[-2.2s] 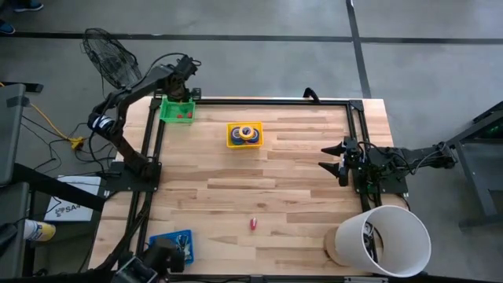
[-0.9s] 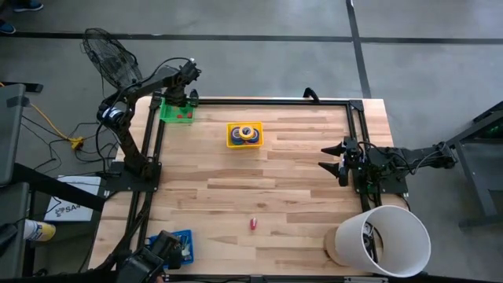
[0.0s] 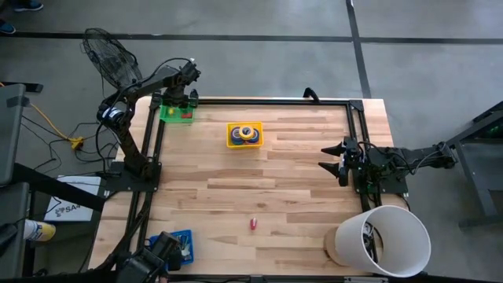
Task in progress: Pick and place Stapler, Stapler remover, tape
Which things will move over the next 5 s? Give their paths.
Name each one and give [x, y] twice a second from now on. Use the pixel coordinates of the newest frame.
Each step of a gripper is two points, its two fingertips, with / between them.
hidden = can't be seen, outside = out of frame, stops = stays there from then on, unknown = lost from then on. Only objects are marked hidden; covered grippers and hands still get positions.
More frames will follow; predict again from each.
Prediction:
robot's left gripper: [171, 106]/[178, 107] [174, 109]/[183, 110] [182, 107]/[191, 108] [198, 119]/[208, 121] [214, 146]/[224, 148] [228, 177]/[237, 179] [237, 195]/[240, 204] [243, 207]/[235, 213] [255, 211]/[246, 214] [258, 222]/[249, 222] [257, 225]/[248, 225]

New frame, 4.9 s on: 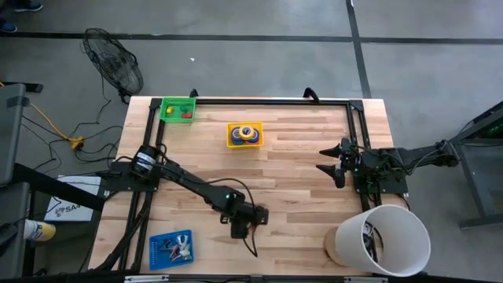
small red stapler: [253, 224] [253, 224] [253, 224] hidden hidden hidden hidden hidden hidden [176, 107] [175, 108]
robot's left gripper: [257, 224]/[248, 224] [256, 226]/[248, 225] [251, 224]/[247, 224] [250, 223]/[247, 225] [248, 220]/[246, 223] [251, 200]/[251, 202] [244, 174]/[246, 176] [229, 140]/[231, 141] [193, 109]/[196, 110] [176, 103]/[179, 104] [176, 104]/[178, 104]

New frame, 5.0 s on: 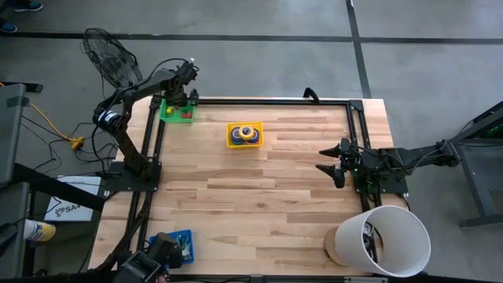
robot's left gripper: [176, 104]/[178, 104] [174, 105]/[182, 106] [191, 100]/[199, 101] [218, 109]/[225, 112] [240, 120]/[244, 127] [239, 132]/[239, 141] [220, 139]/[218, 149] [198, 144]/[196, 154] [188, 150]/[185, 159] [193, 151]/[190, 160] [197, 151]/[195, 160]

